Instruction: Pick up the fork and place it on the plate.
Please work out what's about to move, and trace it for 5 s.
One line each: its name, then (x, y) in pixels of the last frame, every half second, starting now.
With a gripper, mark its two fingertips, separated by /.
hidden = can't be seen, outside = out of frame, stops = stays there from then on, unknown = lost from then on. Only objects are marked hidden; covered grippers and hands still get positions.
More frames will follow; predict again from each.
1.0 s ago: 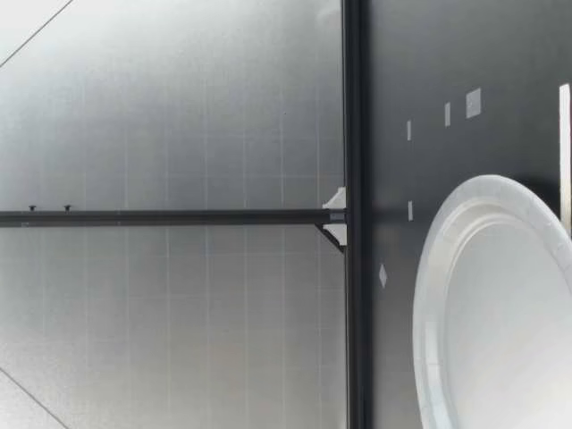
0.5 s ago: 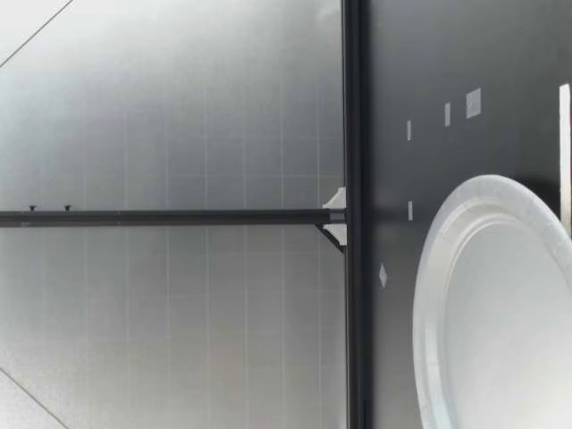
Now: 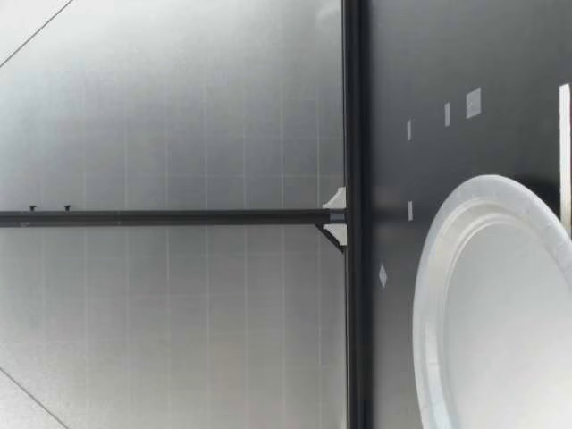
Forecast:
clear plastic fork: hidden hidden hidden hidden hidden hidden hidden (248, 189) (125, 175) (136, 302) (103, 341)
right gripper: outside outside outside outside outside outside outside (254, 218)/(266, 204) (104, 216)/(123, 213) (113, 331)/(130, 324) (81, 367)/(104, 364)
left gripper: outside outside outside outside outside outside outside outside (110, 387)/(179, 416) (57, 381)/(139, 400) (22, 406)/(108, 416)

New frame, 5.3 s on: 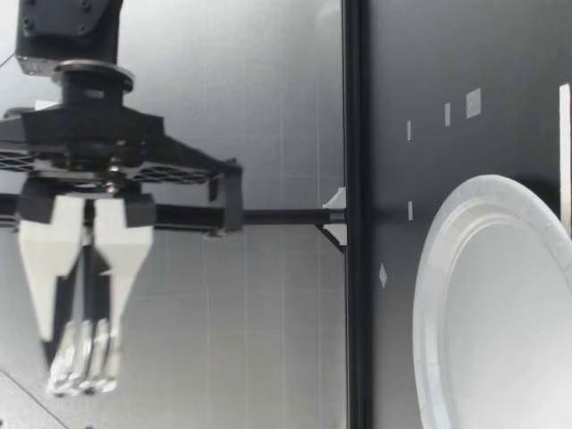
clear plastic fork: (83, 365) (100, 407) (119, 424) hidden hidden hidden hidden (292, 411) (418, 425) hidden hidden
right gripper: (63, 389)/(88, 388) (76, 424)/(103, 424) (89, 427)/(118, 427) (87, 427)/(117, 427) (86, 427)/(115, 427) (67, 423)/(133, 422) (63, 315)/(151, 313) (128, 228)/(206, 224) (132, 229)/(210, 224) (135, 229)/(213, 225) (139, 230)/(215, 225)
left gripper: (1, 421)/(89, 426) (24, 411)/(115, 427) (44, 423)/(124, 427) outside outside outside outside outside outside outside outside

